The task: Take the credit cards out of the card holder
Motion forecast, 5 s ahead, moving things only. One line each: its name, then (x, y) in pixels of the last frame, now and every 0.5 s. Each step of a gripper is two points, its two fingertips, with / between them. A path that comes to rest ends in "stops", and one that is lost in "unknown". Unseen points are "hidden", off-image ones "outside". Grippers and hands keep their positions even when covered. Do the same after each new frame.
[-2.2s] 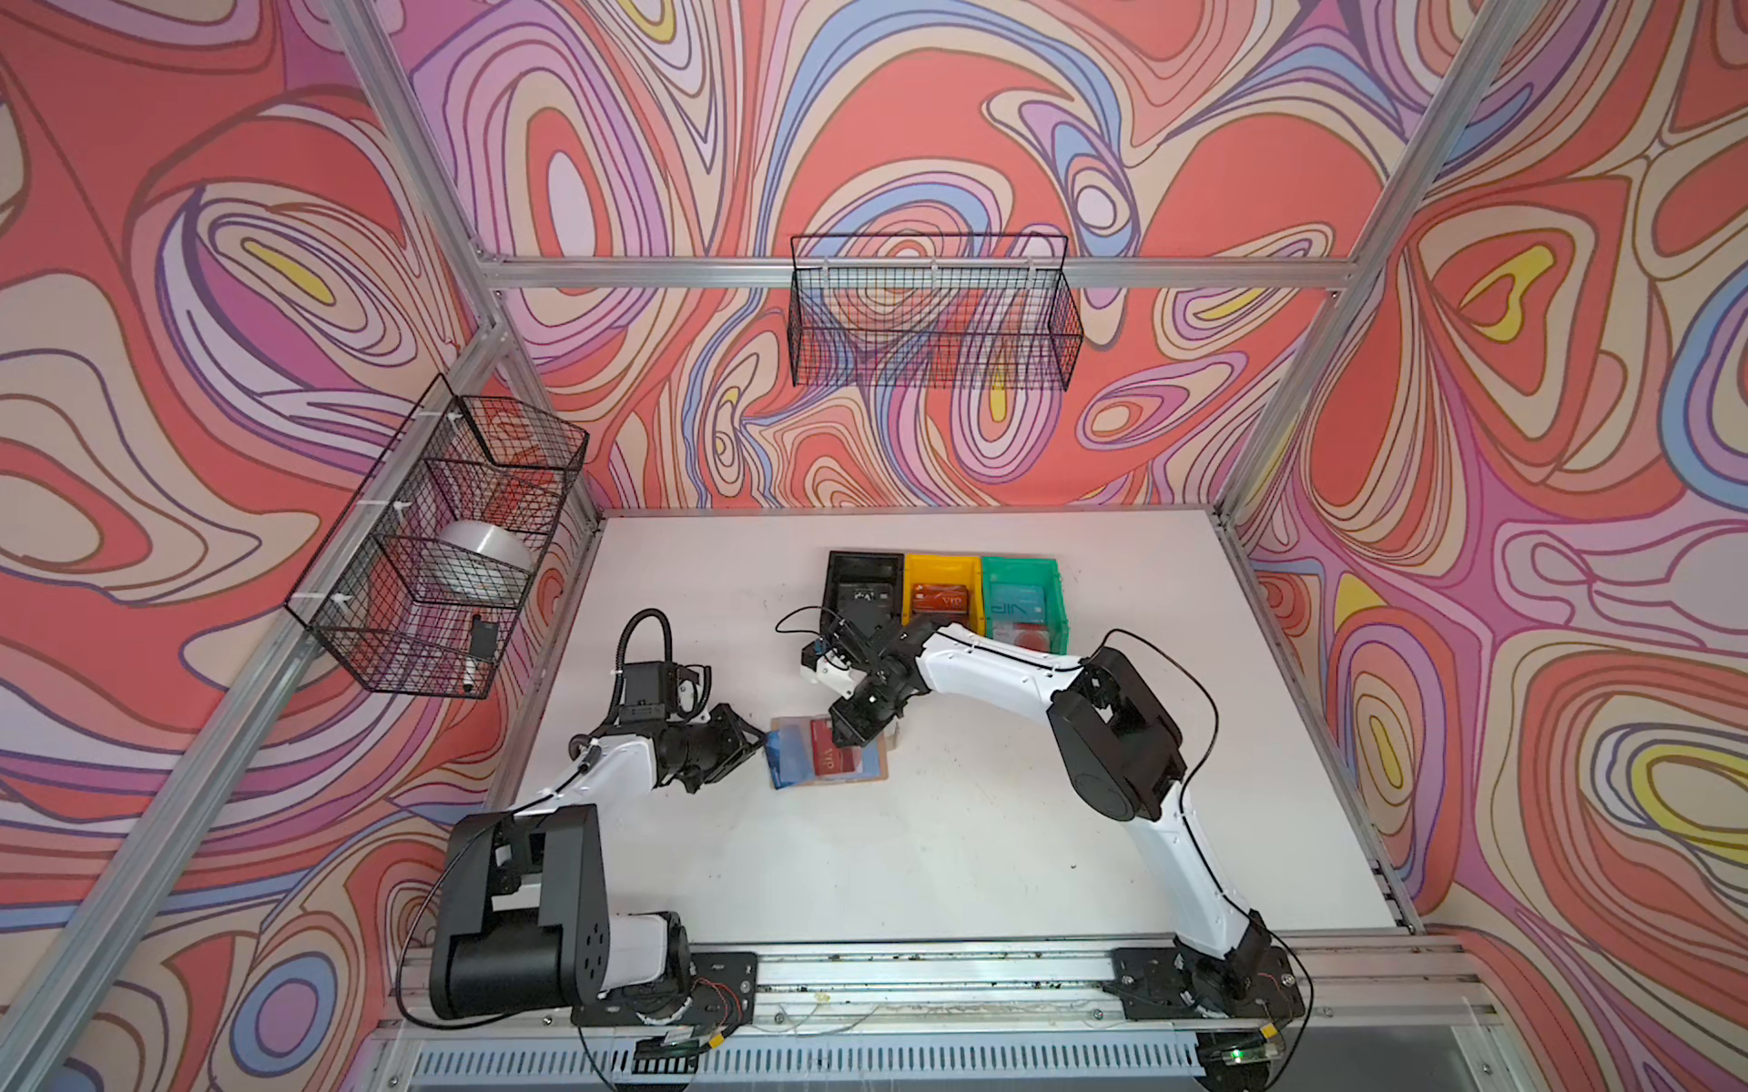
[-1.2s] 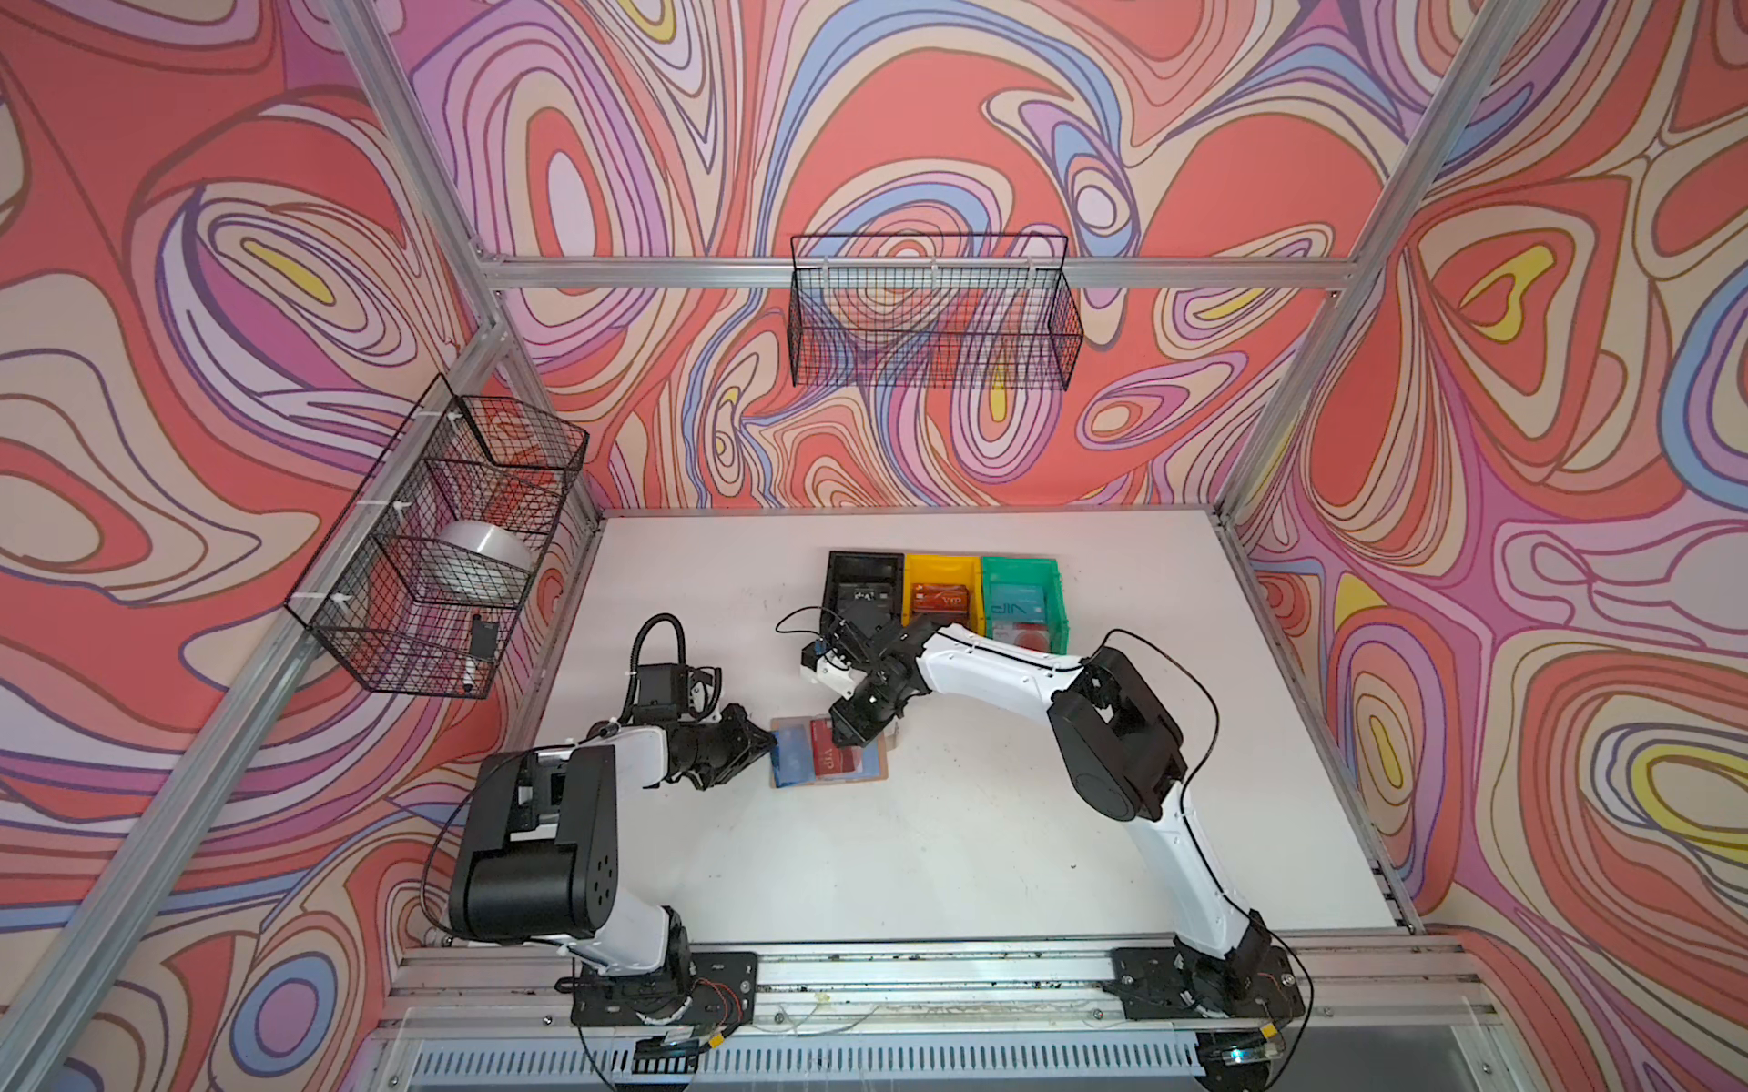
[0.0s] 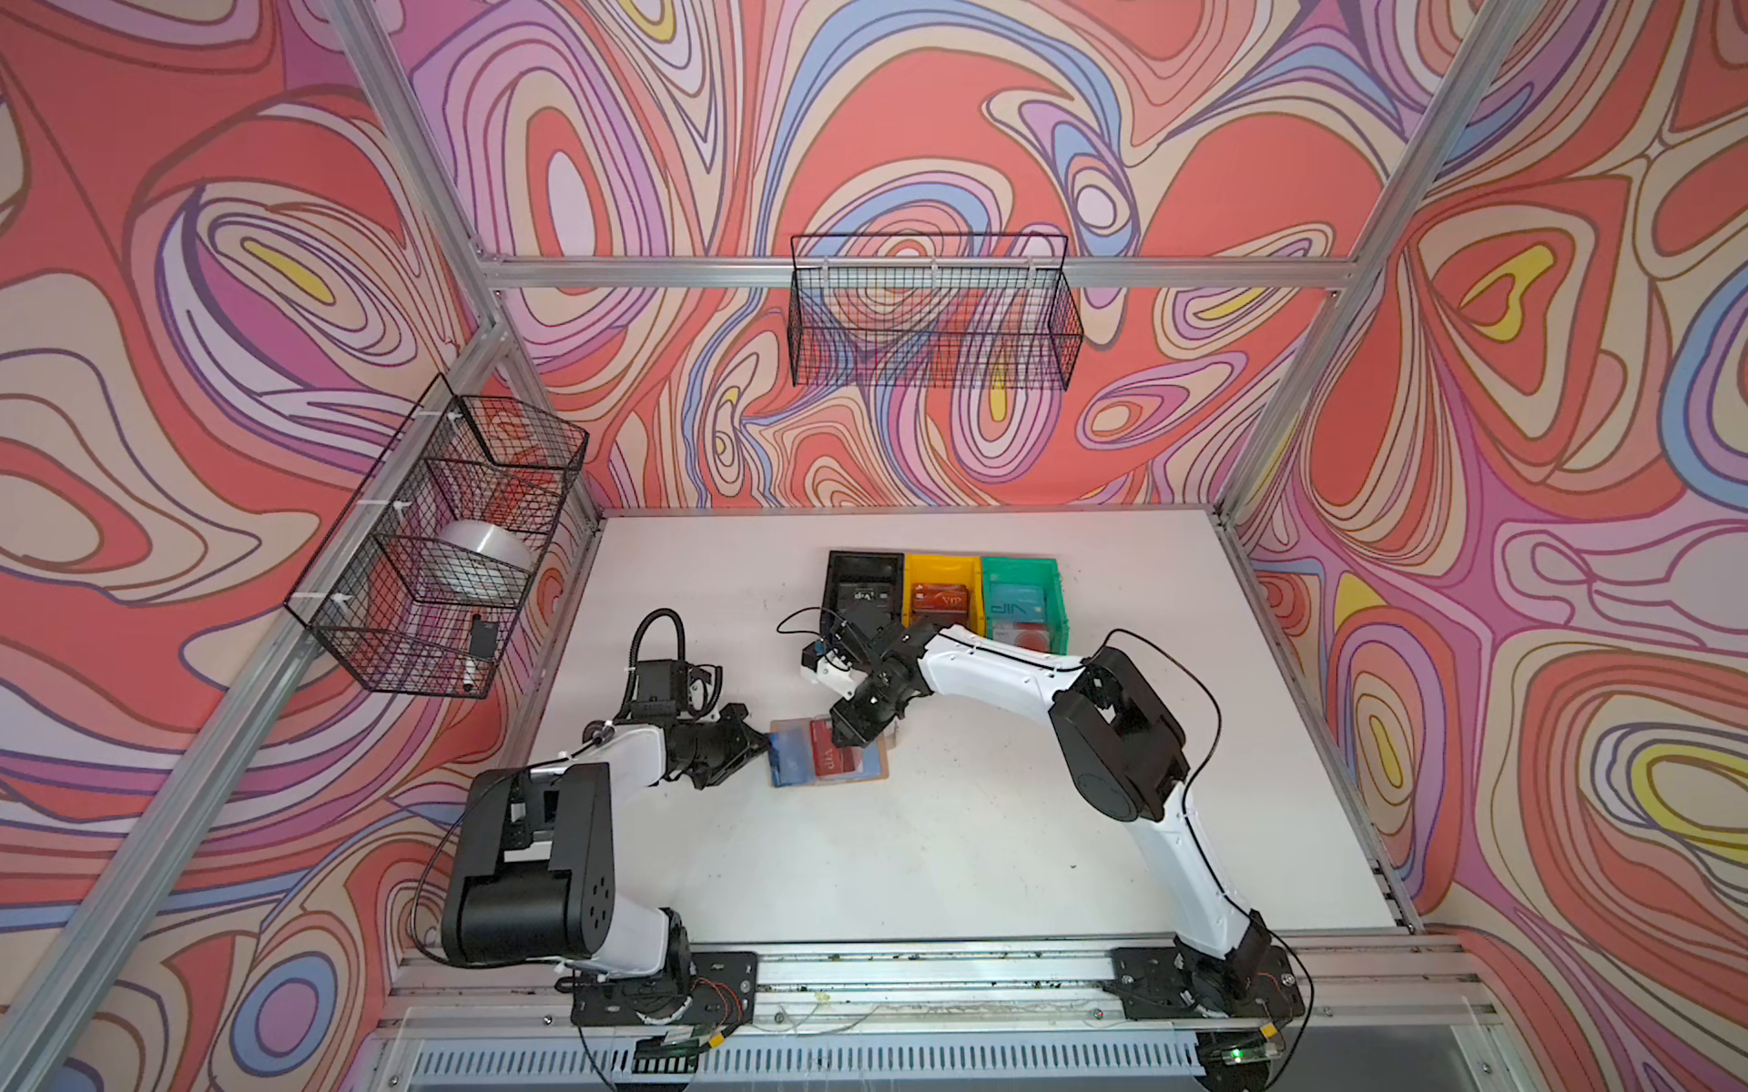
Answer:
blue credit card: (789, 756) (781, 756) (771, 755) (776, 734) (796, 702) (806, 697) (816, 690) (819, 688) (819, 688) (858, 650) (855, 637)
robot's left gripper: (768, 744)/(768, 744) (762, 744)/(762, 744) (744, 737)/(744, 737) (759, 713)/(759, 713) (778, 680)/(778, 680) (785, 682)/(785, 682) (795, 671)/(795, 671) (799, 675)/(799, 675) (797, 685)/(799, 682) (793, 707)/(798, 701) (792, 709)/(797, 702)
robot's right gripper: (836, 745)/(843, 738) (836, 745)/(843, 739) (841, 748)/(848, 741) (852, 731)/(871, 715) (853, 696)/(867, 688) (840, 700)/(853, 697) (823, 710)/(836, 708) (822, 705)/(829, 704) (828, 702)/(828, 702) (872, 662)/(873, 661) (877, 637)/(877, 636)

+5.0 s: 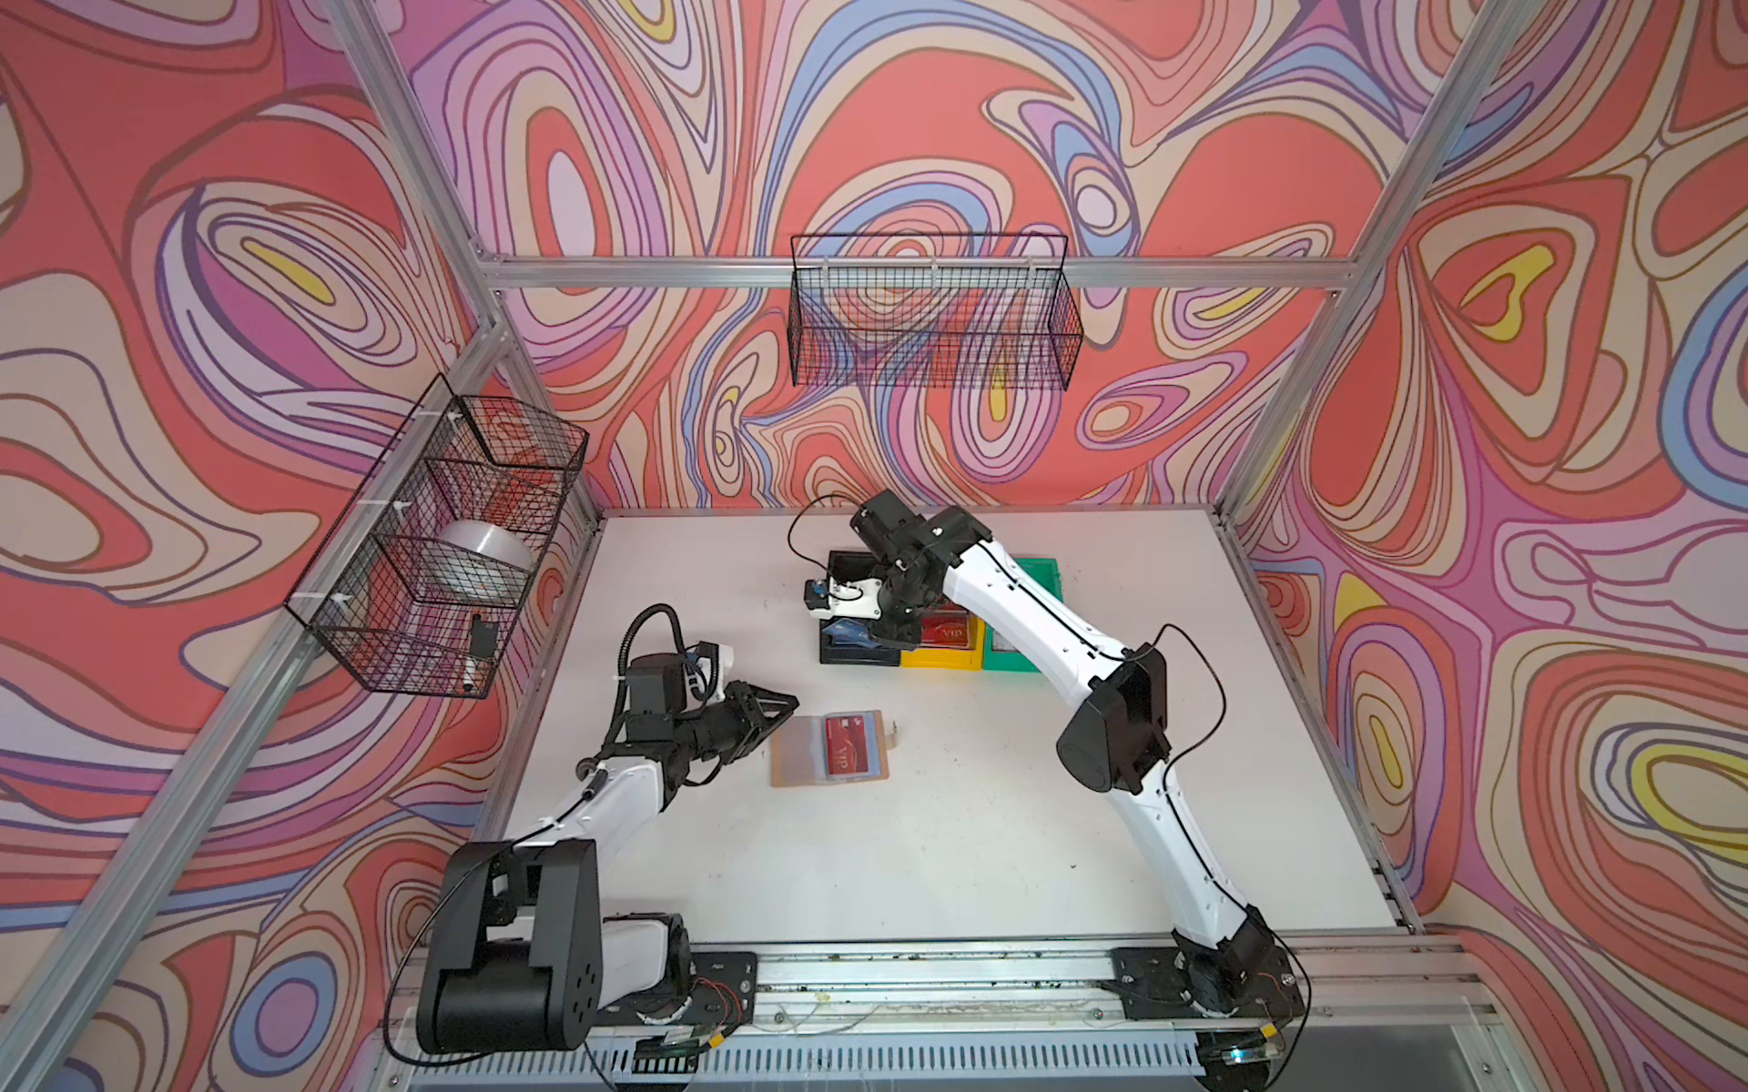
robot's left gripper: (792, 709)/(797, 702) (793, 714)/(798, 708) (793, 716)/(798, 709) (794, 719)/(799, 713) (794, 703)/(798, 697) (794, 703)/(798, 697) (794, 701)/(798, 695) (794, 715)/(798, 709) (796, 735)/(801, 727) (817, 747)/(823, 739) (822, 744)/(827, 737)
robot's right gripper: (874, 636)/(874, 635) (877, 623)/(876, 622) (883, 640)/(883, 640) (881, 640)/(881, 639) (883, 646)/(883, 645) (887, 653)/(887, 653) (885, 647)/(884, 639) (881, 652)/(881, 633) (850, 678)/(854, 667) (863, 736)/(864, 735) (870, 744)/(870, 743)

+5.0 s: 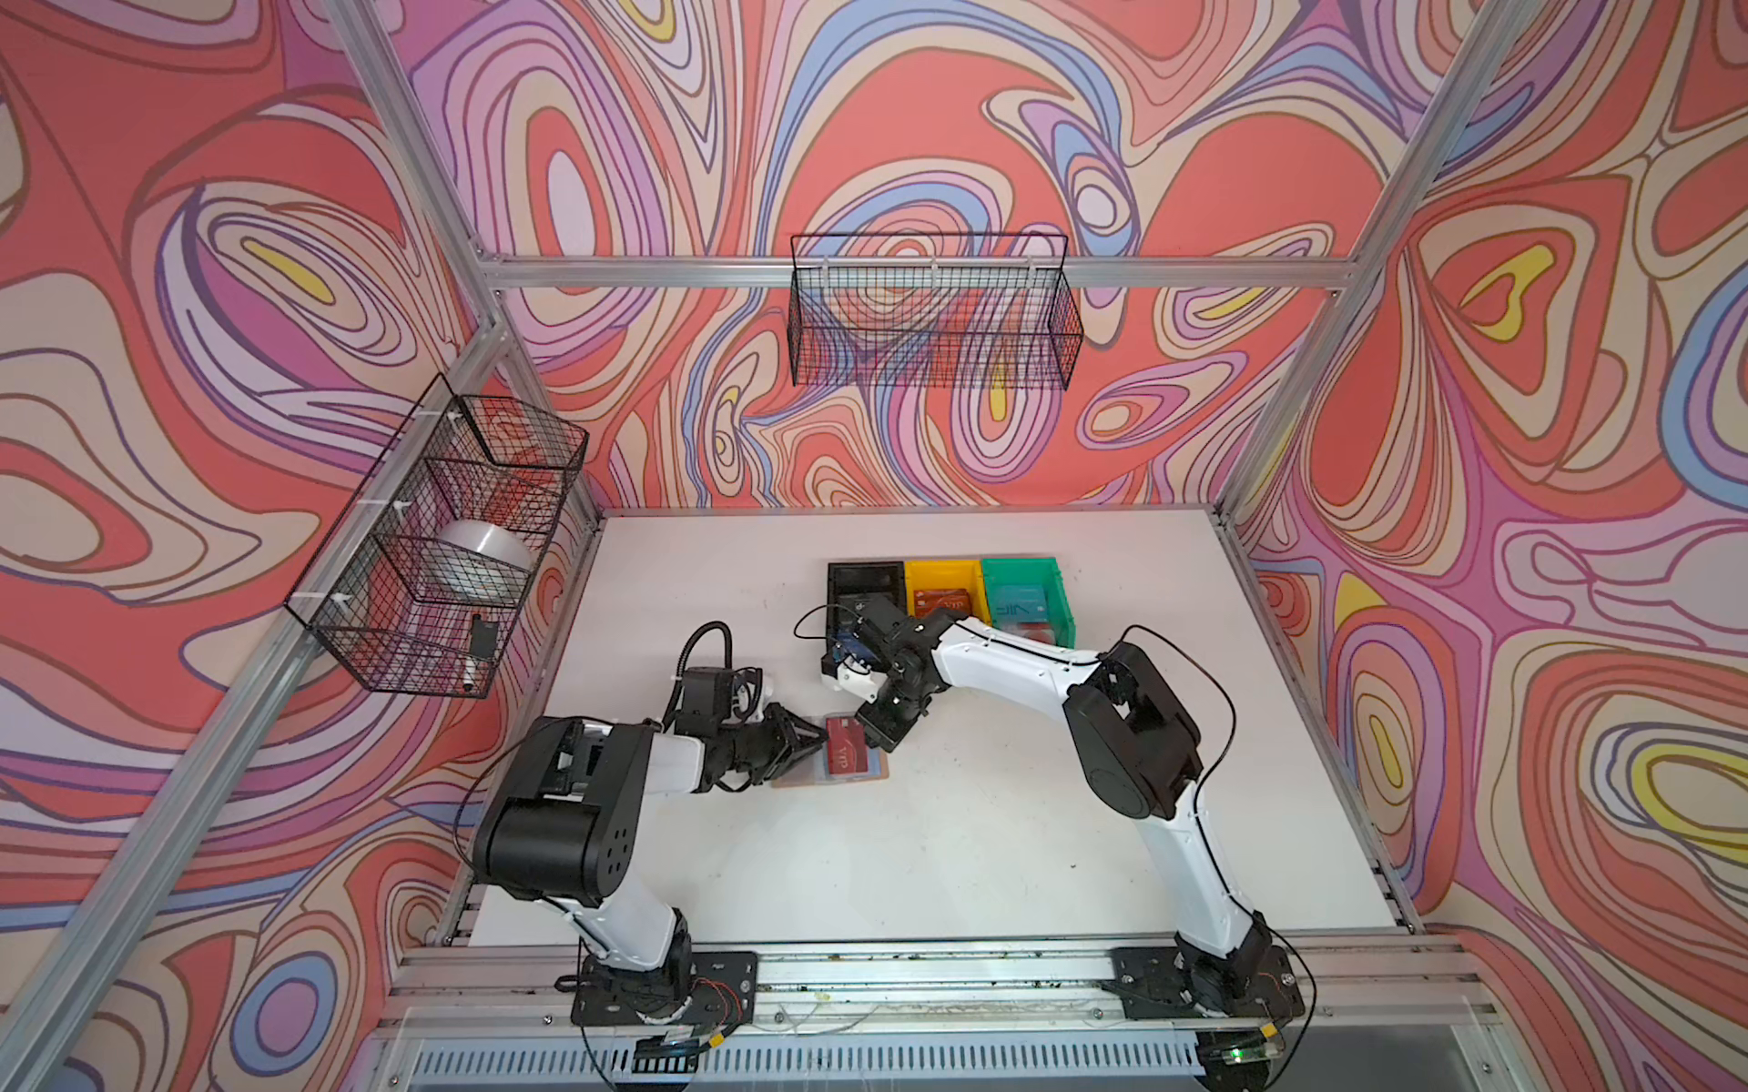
red credit card: (844, 743) (841, 746) (841, 748) (836, 748) (819, 748) (805, 748) (796, 746) (781, 738) (783, 730) (805, 703) (791, 731)
robot's left gripper: (822, 744)/(828, 736) (825, 740)/(827, 737) (824, 740)/(825, 739) (821, 740)/(821, 740) (803, 741)/(803, 741) (789, 735)/(789, 735) (782, 732)/(782, 732) (765, 729)/(765, 729) (763, 718)/(763, 718) (799, 690)/(800, 688) (816, 672)/(819, 669)
robot's right gripper: (870, 744)/(870, 743) (866, 746)/(867, 745) (866, 746)/(866, 746) (866, 747)/(866, 746) (864, 748)/(865, 747) (863, 749)/(863, 748) (859, 750)/(860, 750) (856, 753)/(857, 753) (867, 740)/(872, 734) (874, 664)/(890, 651) (866, 673)/(882, 663)

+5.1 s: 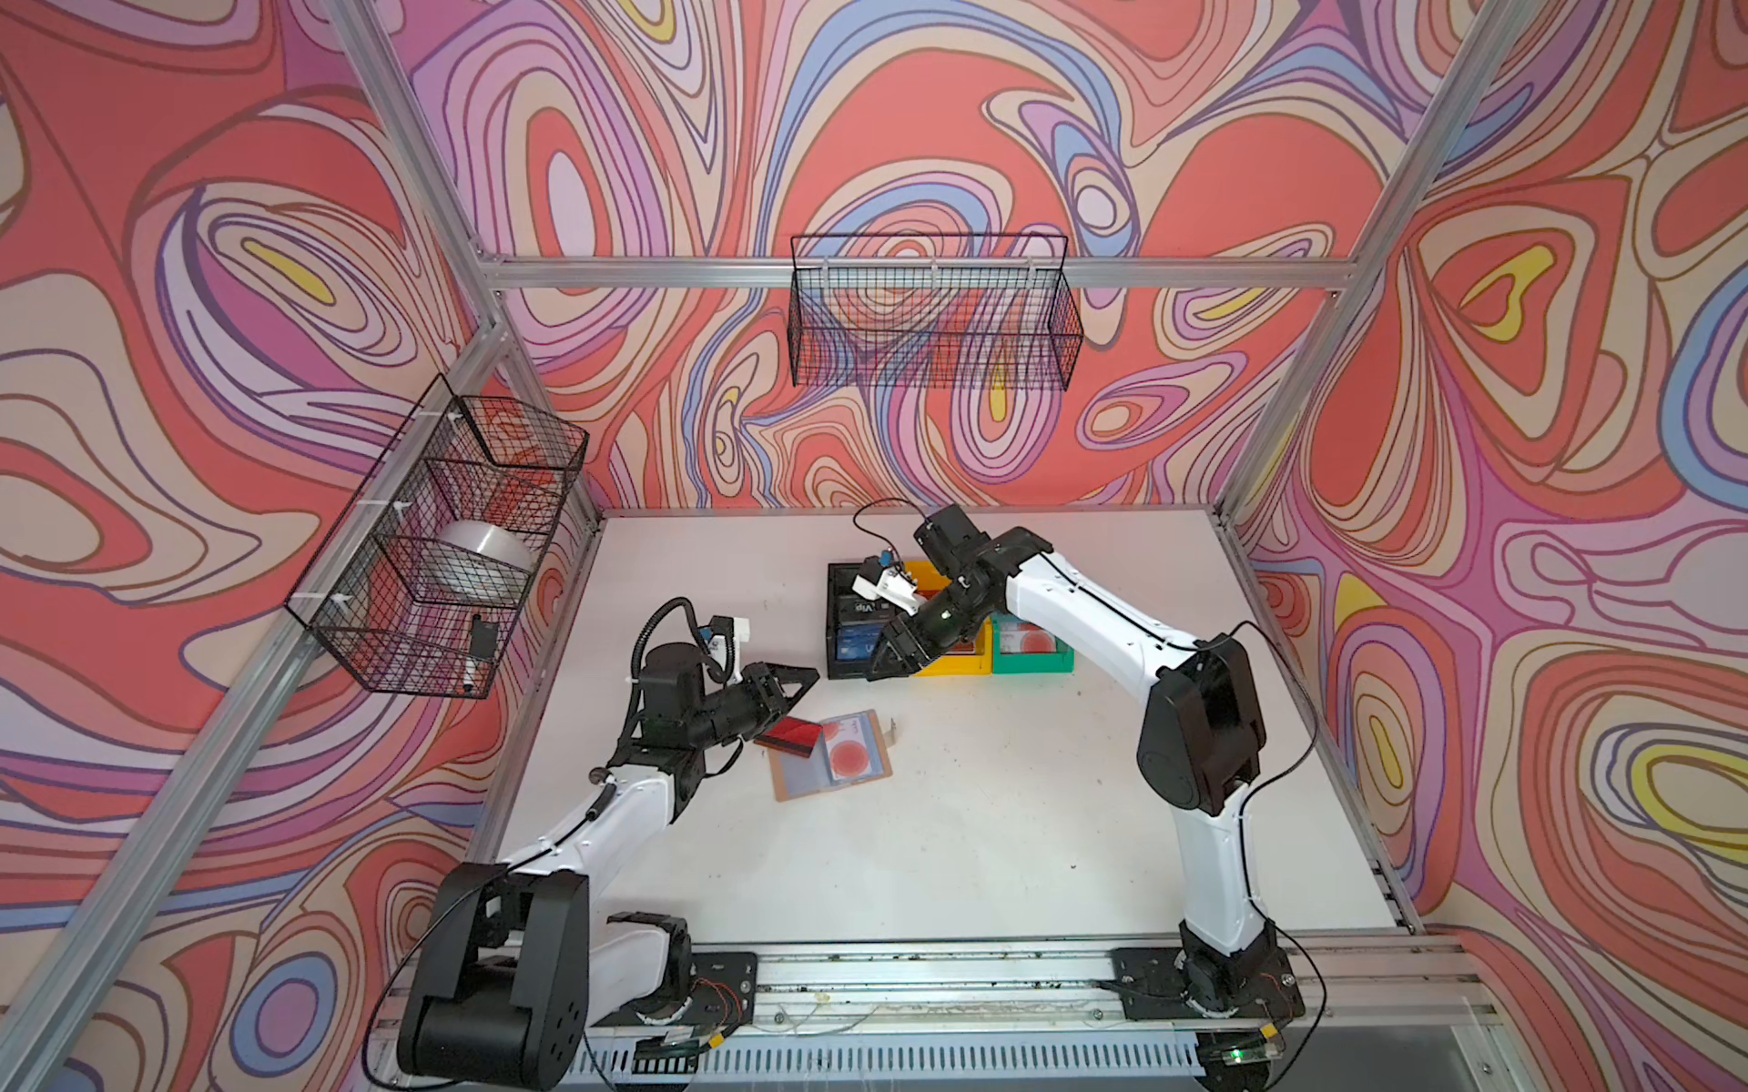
robot's left gripper: (812, 679)/(817, 674) (767, 726)/(779, 711) (759, 751)/(776, 733) (761, 759)/(778, 739) (766, 749)/(781, 730) (765, 744)/(778, 729) stops
robot's right gripper: (867, 676)/(882, 667) (837, 713)/(855, 703) (834, 724)/(854, 712) (834, 725)/(854, 713) (835, 727)/(855, 714) (837, 730)/(857, 717) (839, 736)/(860, 723) (842, 740)/(862, 727) (843, 740)/(862, 728) (822, 716)/(840, 702) (814, 725)/(832, 713)

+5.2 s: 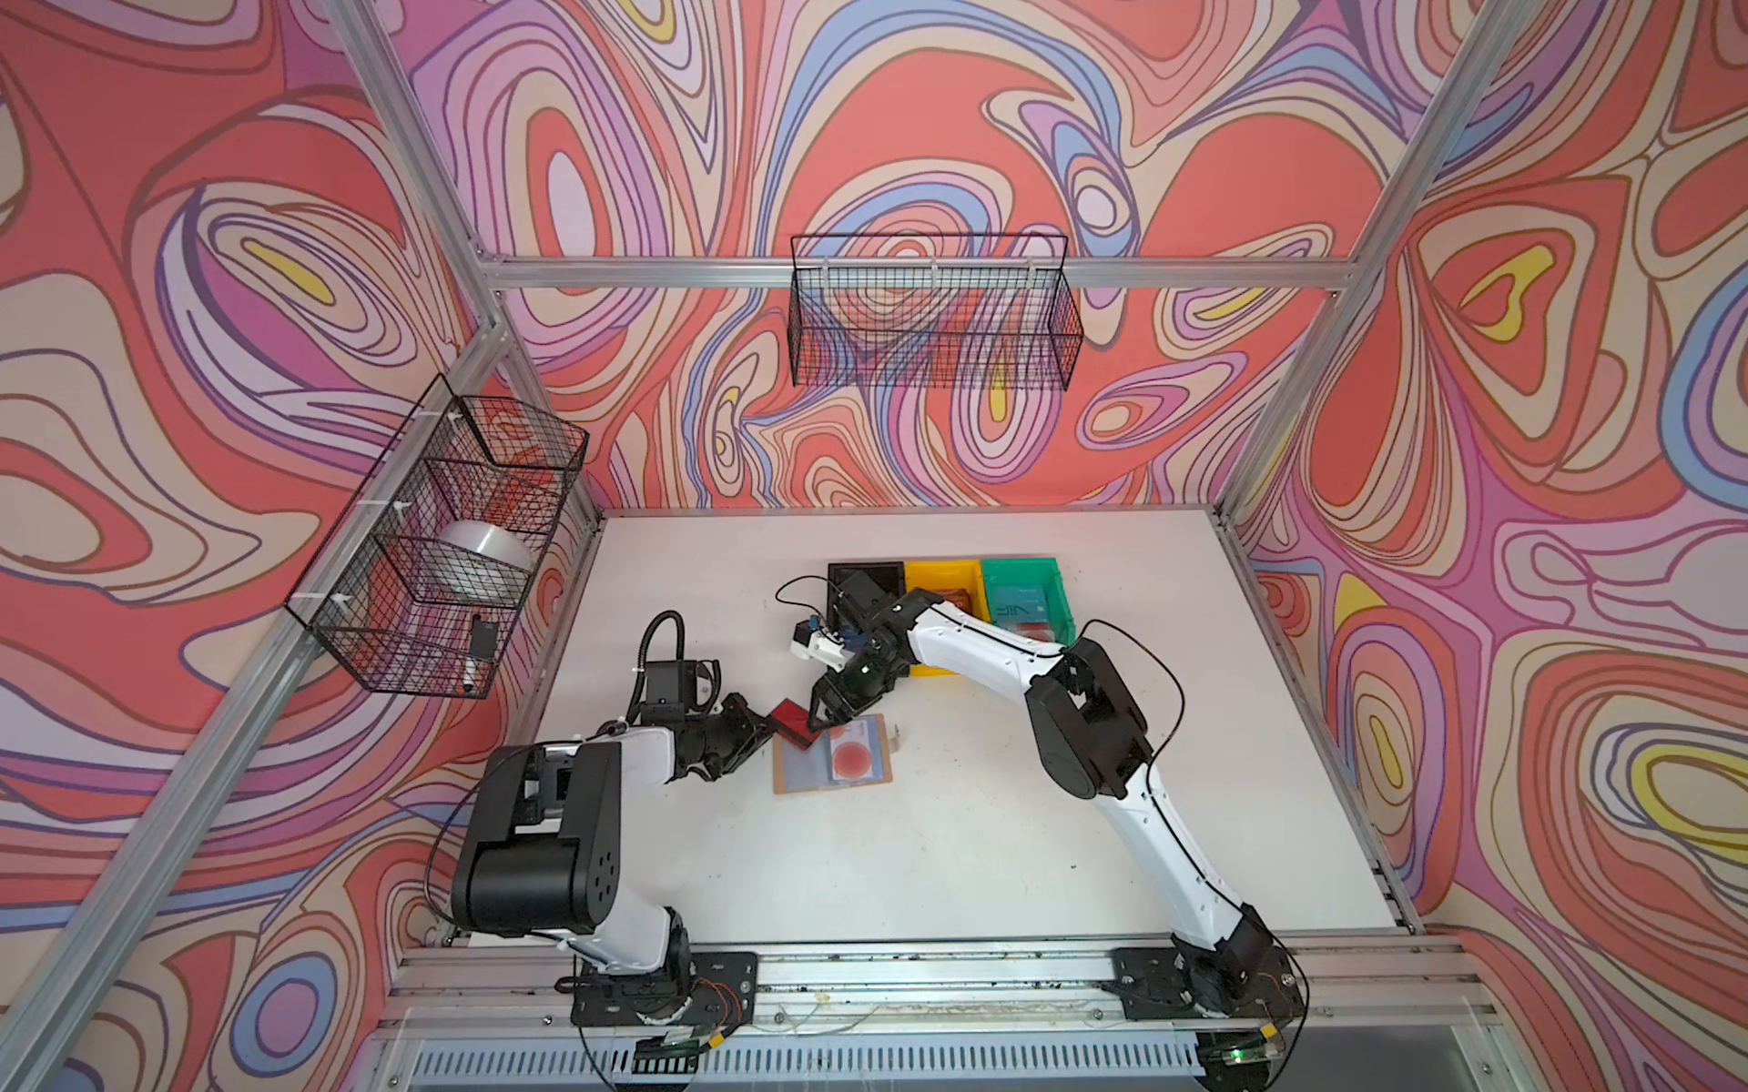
red credit card: (795, 723) (792, 723) (792, 723) (790, 723) (788, 723) (786, 723) (784, 723) (793, 718) (808, 704) (817, 682) (819, 682)
robot's left gripper: (771, 732)/(776, 727) (773, 730)/(777, 725) (773, 728)/(777, 723) (773, 726)/(777, 720) (772, 725)/(777, 720) (774, 719)/(774, 719) (773, 718)/(773, 718) (773, 715)/(773, 715) (795, 698)/(795, 698) (801, 683)/(801, 683) (803, 683)/(803, 683)
robot's right gripper: (810, 728)/(828, 716) (800, 733)/(817, 723) (797, 733)/(812, 725) (794, 735)/(809, 727) (792, 736)/(807, 729) (791, 739)/(805, 731) (797, 746)/(810, 737) (838, 755)/(851, 739) (875, 706)/(879, 673) (856, 688)/(856, 656) (831, 679)/(831, 659)

